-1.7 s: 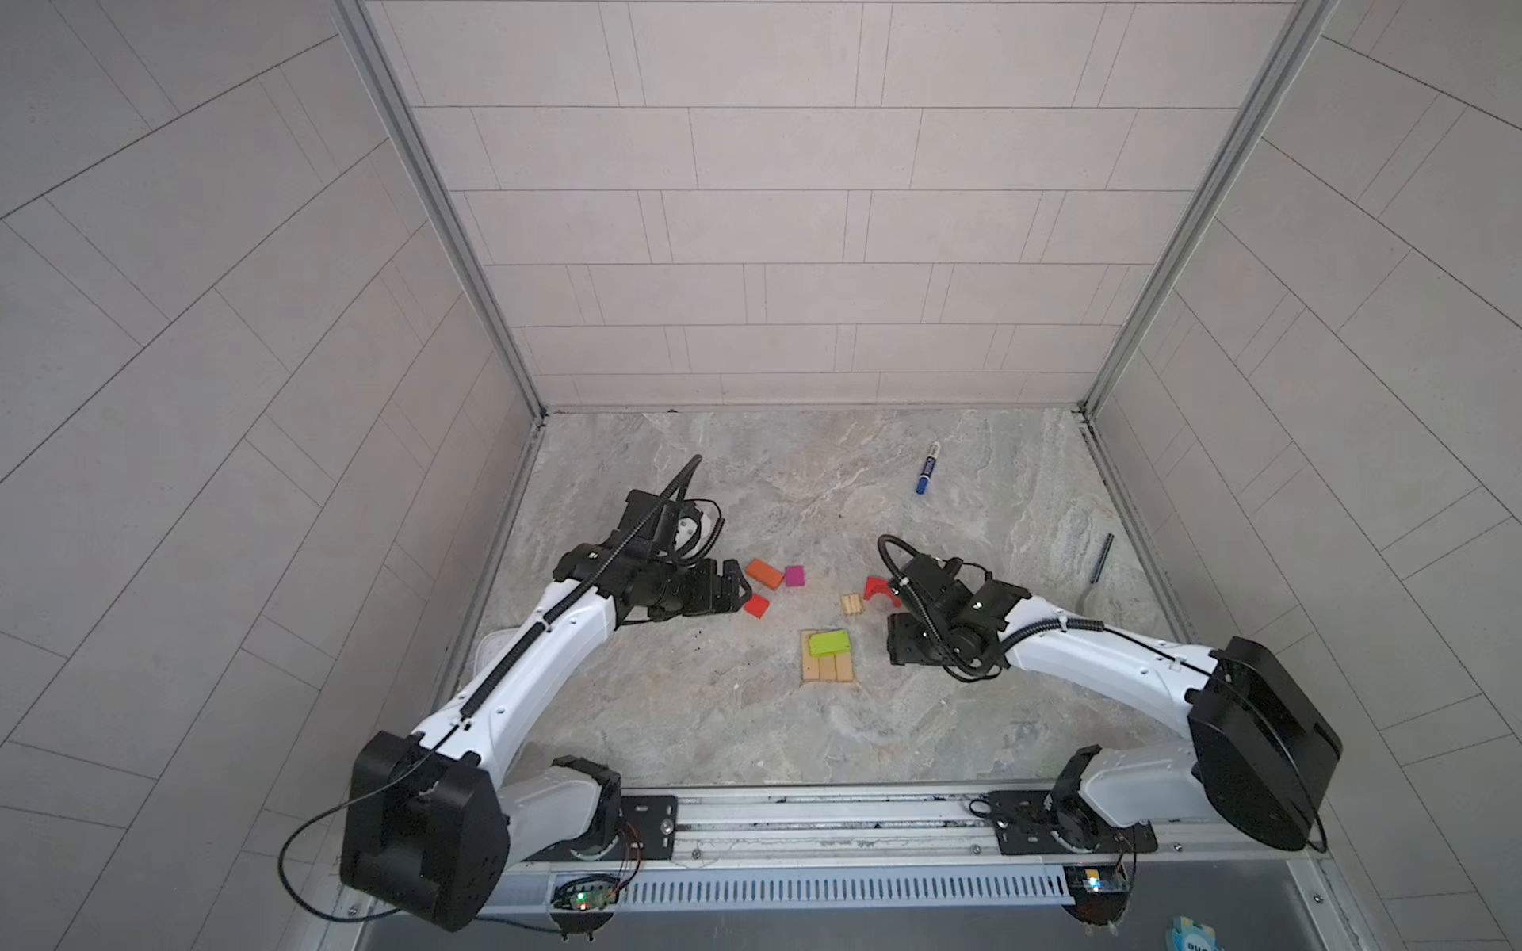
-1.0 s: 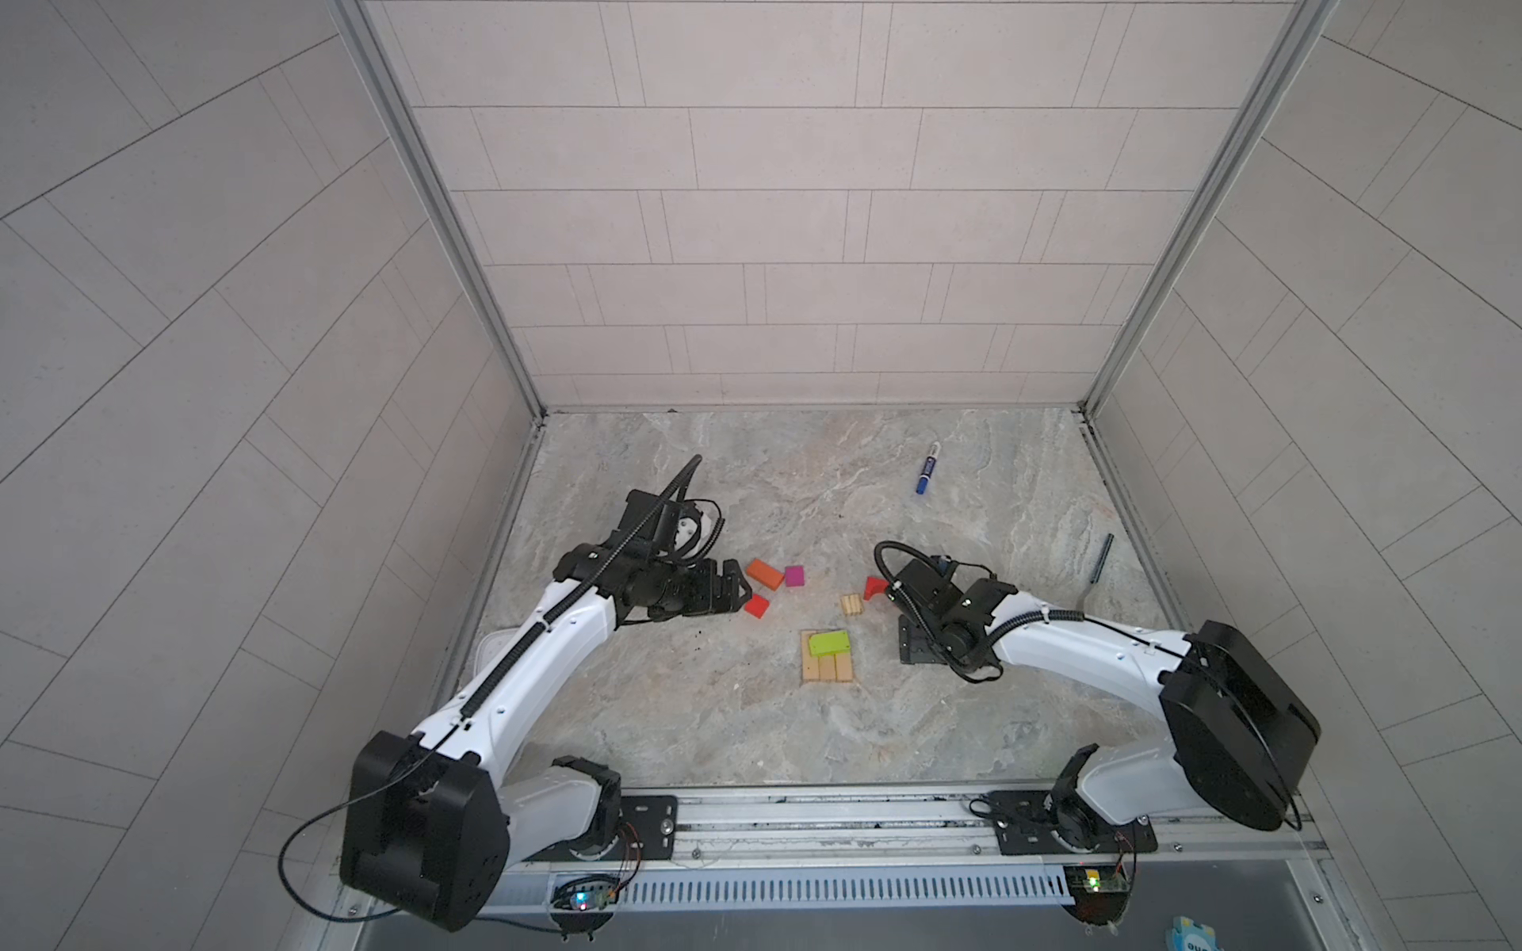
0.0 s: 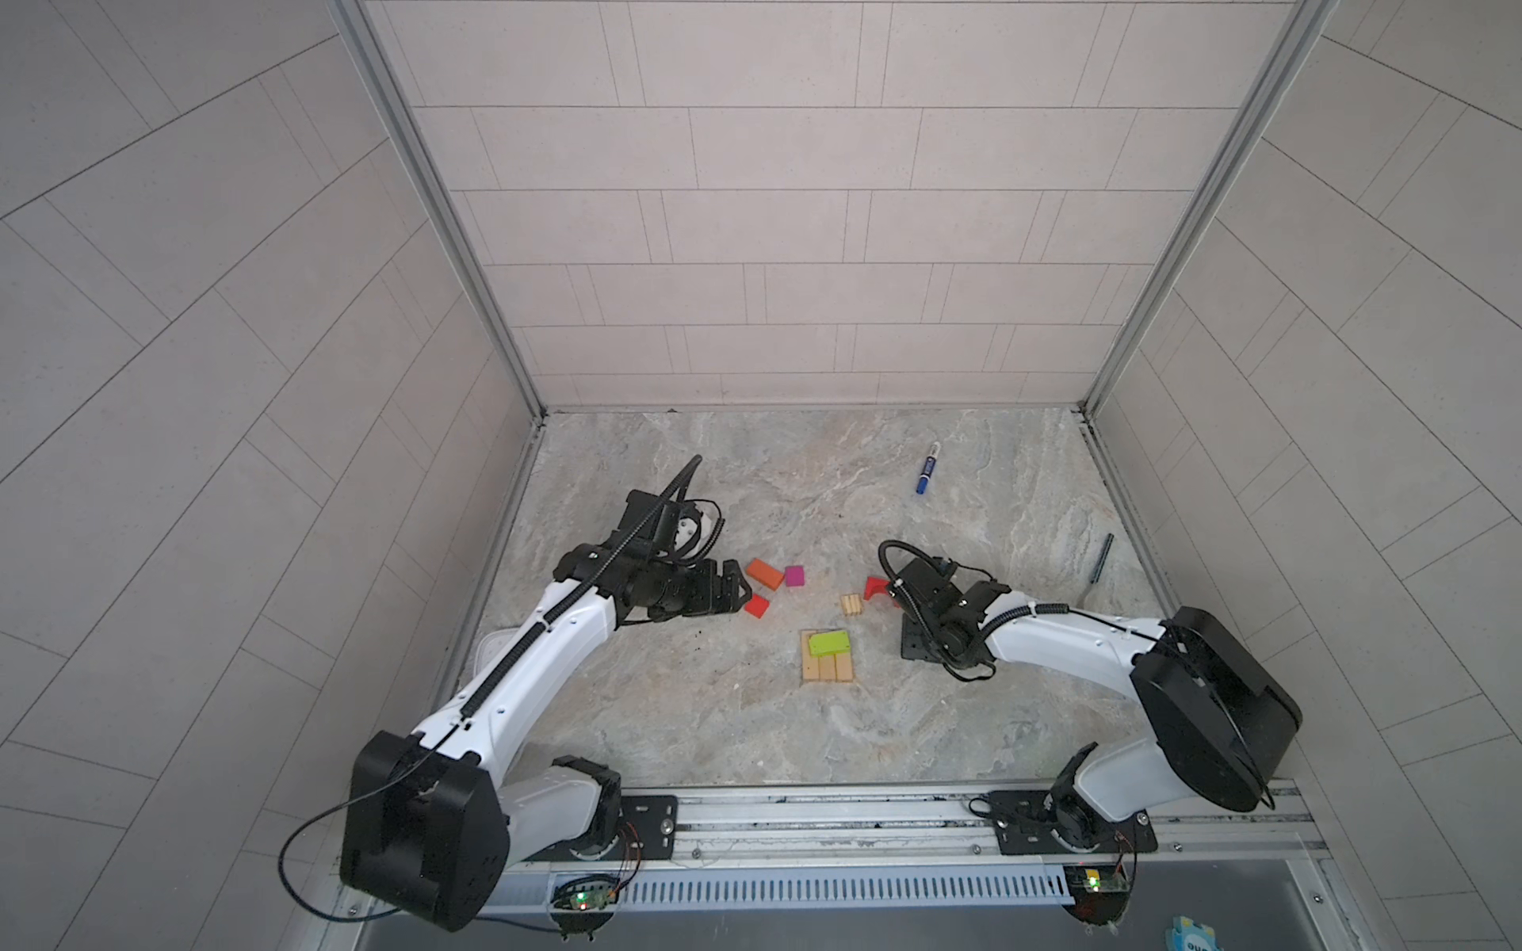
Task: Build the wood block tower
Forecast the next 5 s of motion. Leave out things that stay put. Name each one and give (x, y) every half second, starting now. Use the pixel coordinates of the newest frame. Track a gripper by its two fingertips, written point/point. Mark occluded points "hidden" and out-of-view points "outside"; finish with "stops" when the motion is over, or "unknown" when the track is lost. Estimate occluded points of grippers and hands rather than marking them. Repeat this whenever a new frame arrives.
right gripper: (904, 649)/(904, 628) (887, 659)/(887, 638) (861, 671)/(861, 650) (836, 676)/(836, 655) (826, 678)/(826, 656) stops

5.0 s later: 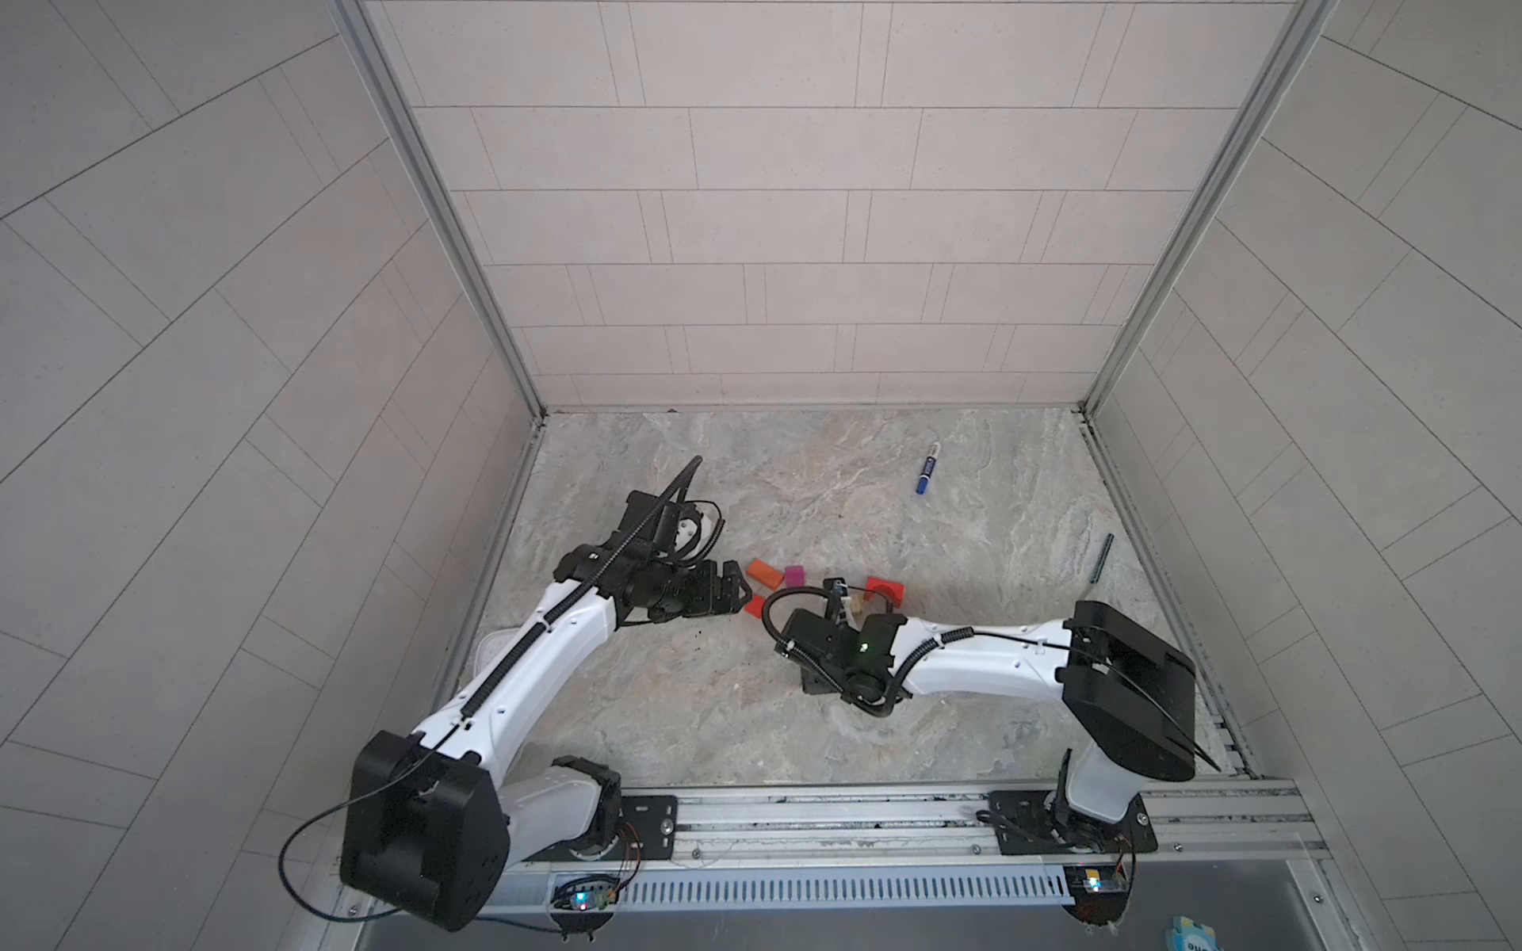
right gripper: (821, 678)/(821, 651) (823, 680)/(822, 651) (828, 686)/(824, 655) (844, 707)/(831, 672) (839, 709)/(825, 673) (836, 702)/(824, 665) (835, 699)/(823, 662) (835, 698)/(823, 660) (836, 696)/(824, 658) stops

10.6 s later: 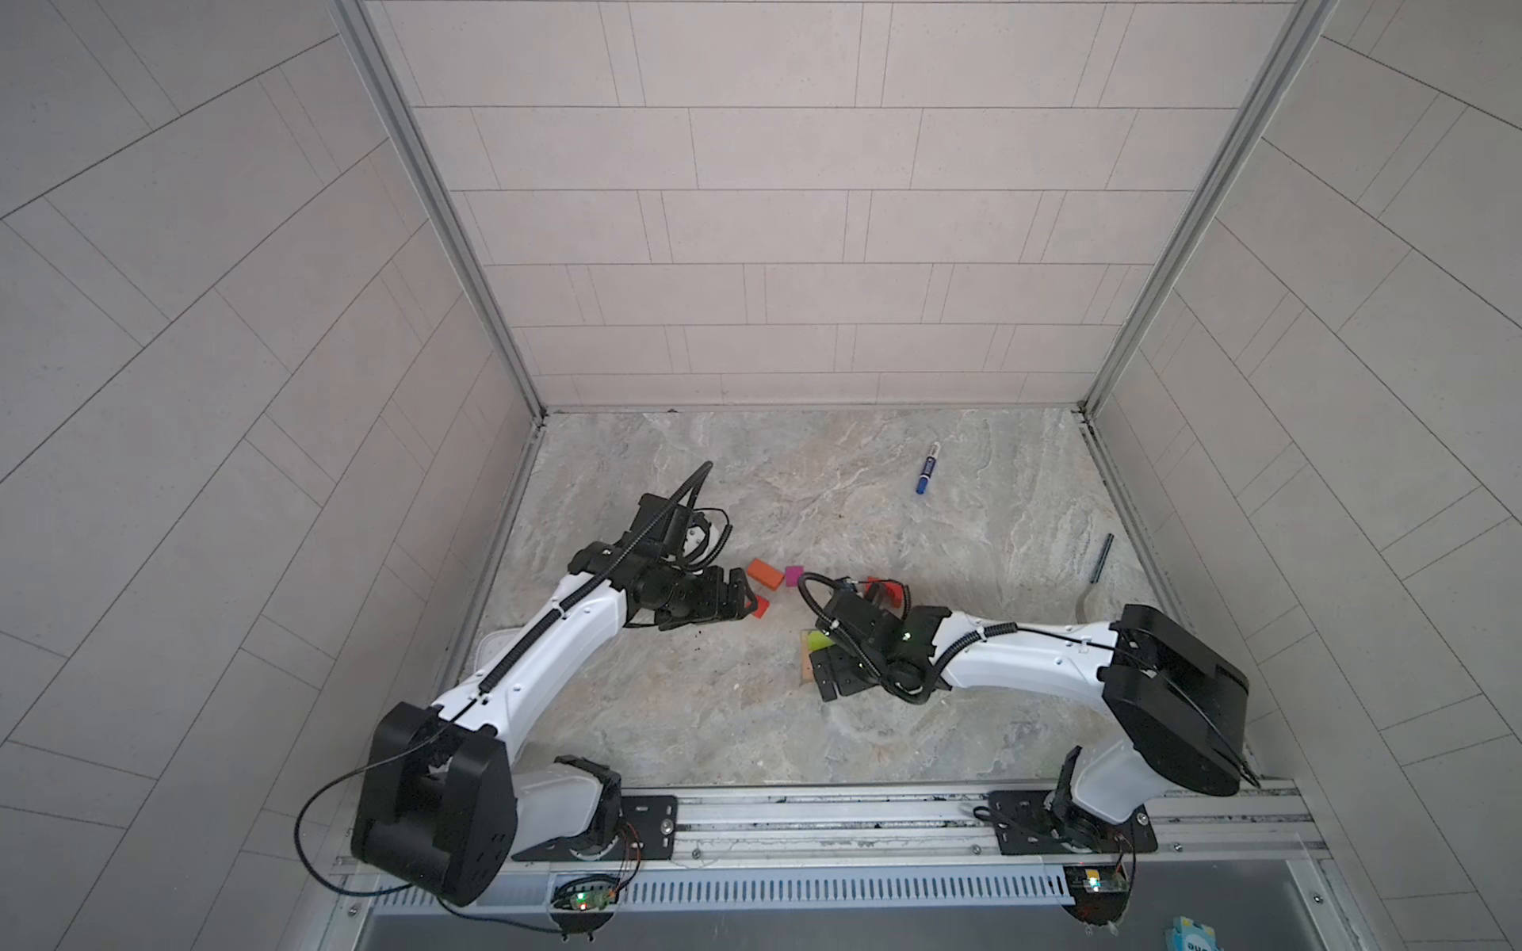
right gripper: (828, 694)/(818, 656) (833, 684)/(824, 645) (839, 674)/(830, 634) (847, 657)/(837, 617) (858, 615)/(851, 576) (859, 592)/(854, 554) (852, 592)/(851, 556) (856, 597)/(856, 563) (865, 599)/(865, 571) (872, 598)/(871, 576) (864, 582)/(864, 569)

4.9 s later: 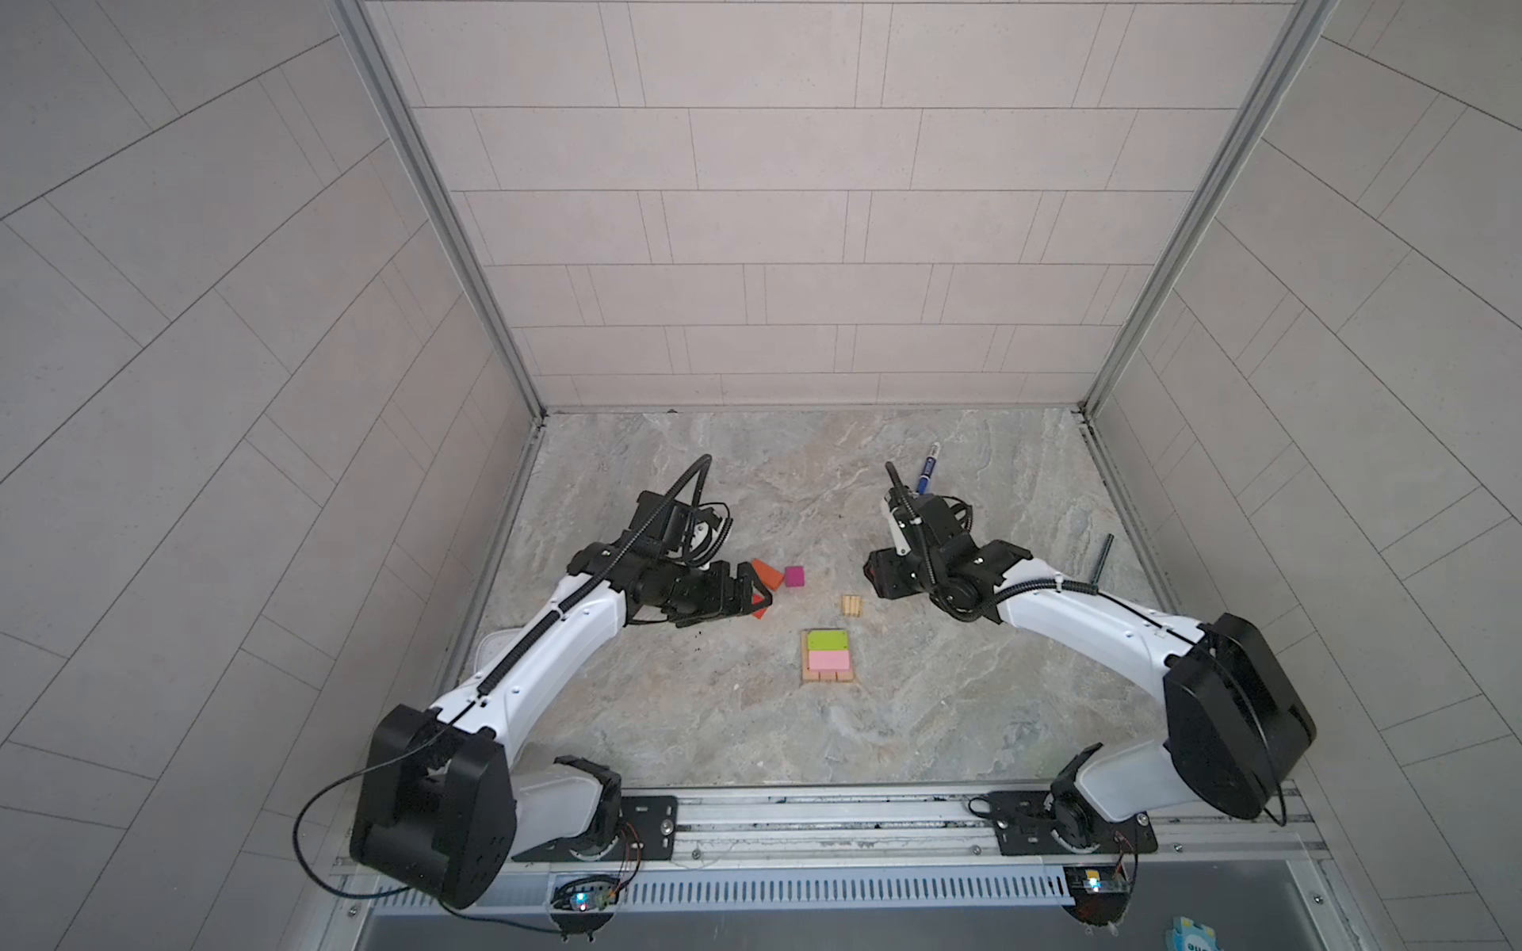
red arch block: hidden (866, 566) (844, 569) (832, 576) (820, 582) (809, 588) (804, 590) (800, 592) (783, 606) (797, 624) hidden
left gripper: (759, 609)/(773, 597) (764, 593)/(790, 580) (776, 581)/(804, 560) (782, 586)/(808, 565) (787, 591)/(811, 571) (793, 594)/(813, 577) (797, 594)/(813, 583) (797, 596)/(809, 586) (787, 607)/(797, 593) (800, 628)/(806, 613) (813, 641)/(815, 624)
right gripper: (870, 582)/(866, 568) (842, 582)/(854, 572) (821, 589)/(835, 579) (810, 597)/(825, 586) (800, 605)/(814, 593) (791, 611)/(805, 599) (787, 611)/(802, 599) (796, 614)/(812, 597) (840, 617)/(843, 597) (895, 633)/(887, 602) (912, 650)/(898, 618)

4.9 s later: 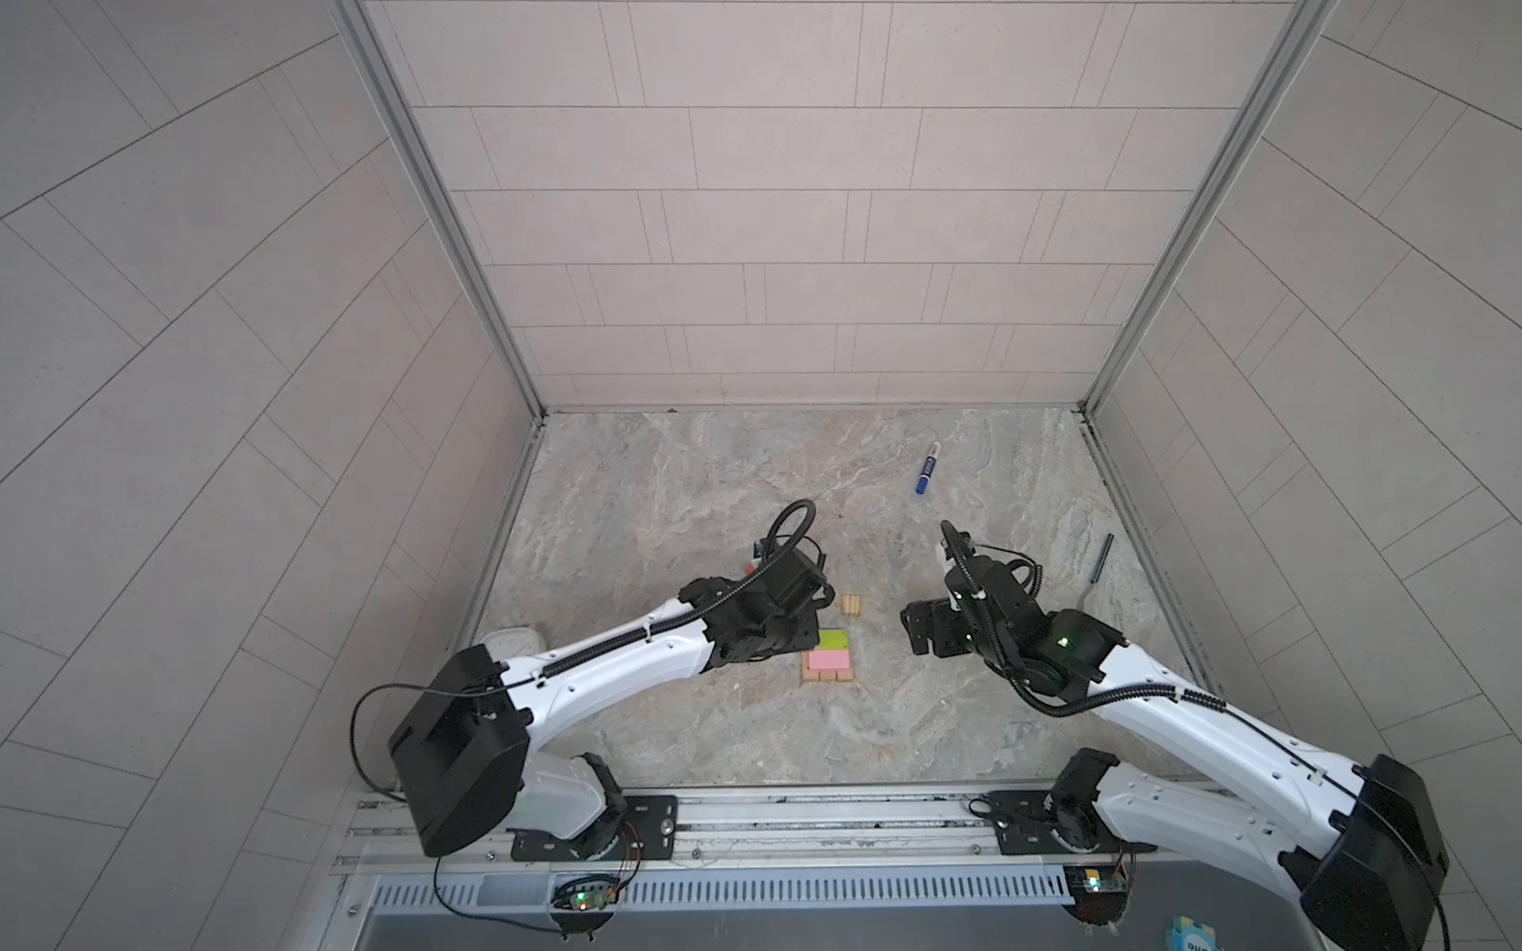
right gripper: (913, 647)/(901, 613) (906, 666)/(887, 635) (910, 676)/(889, 643) stops

